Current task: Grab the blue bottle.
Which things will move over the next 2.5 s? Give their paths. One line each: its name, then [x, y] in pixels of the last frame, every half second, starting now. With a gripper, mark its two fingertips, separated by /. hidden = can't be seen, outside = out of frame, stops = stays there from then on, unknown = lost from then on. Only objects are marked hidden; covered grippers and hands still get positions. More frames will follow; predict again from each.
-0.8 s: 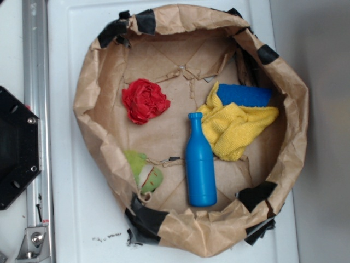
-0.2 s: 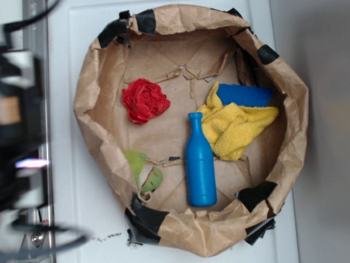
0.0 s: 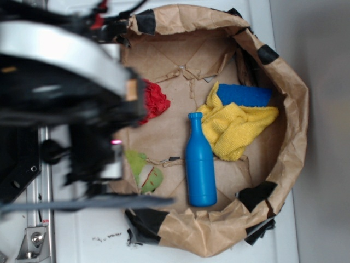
blue plastic bottle: [201, 163] [201, 163] [199, 167] [191, 168] [178, 134] hidden
black robot gripper: [114, 54]/[114, 170] [173, 114]/[166, 195] [207, 153]/[195, 207] [200, 157]/[188, 193] [185, 119]/[178, 155] [191, 63]/[186, 123]

